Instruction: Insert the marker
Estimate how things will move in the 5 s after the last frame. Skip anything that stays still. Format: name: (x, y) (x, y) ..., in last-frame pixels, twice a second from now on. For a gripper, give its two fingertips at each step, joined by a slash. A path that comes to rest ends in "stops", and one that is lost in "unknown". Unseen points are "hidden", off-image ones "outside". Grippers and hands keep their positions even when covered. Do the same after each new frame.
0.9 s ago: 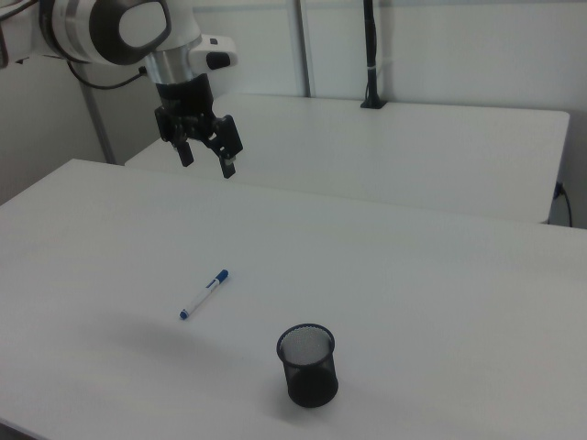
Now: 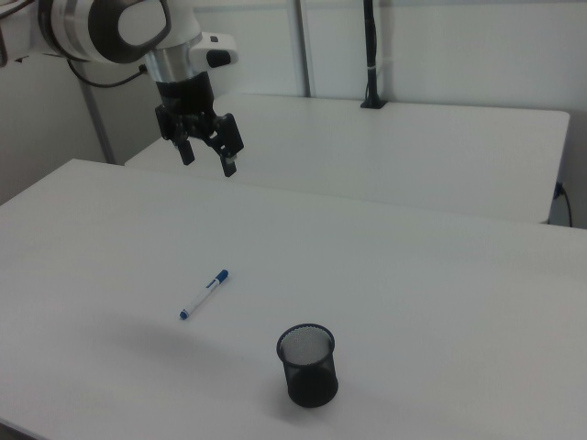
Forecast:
white marker with blue cap: (205, 294) (205, 294) (205, 294) (205, 294) (219, 272) (234, 247) (269, 269) (290, 288) (305, 305) (318, 322) (312, 345)
gripper: (231, 174)/(193, 163) (233, 186)/(190, 182) (220, 223)/(182, 222) (228, 270)/(199, 266) (222, 278)/(217, 277) (255, 235)/(250, 233) (293, 240)/(285, 238) (328, 275)/(320, 273) (338, 282)/(330, 280) (336, 288)/(328, 287) (342, 288)/(321, 283)

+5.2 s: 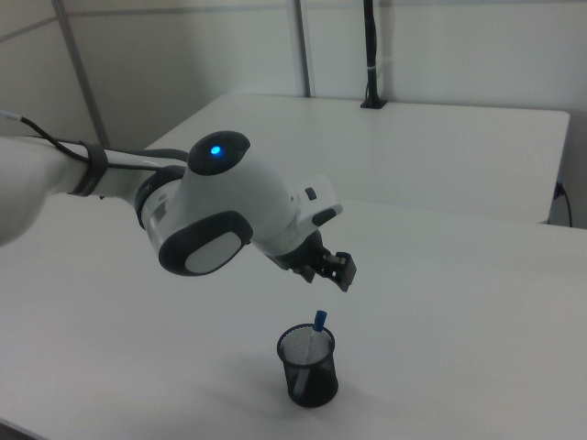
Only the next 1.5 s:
gripper: (345, 286)/(317, 280) (321, 228)/(273, 215) (270, 198)/(223, 181) (229, 183)/(186, 174)

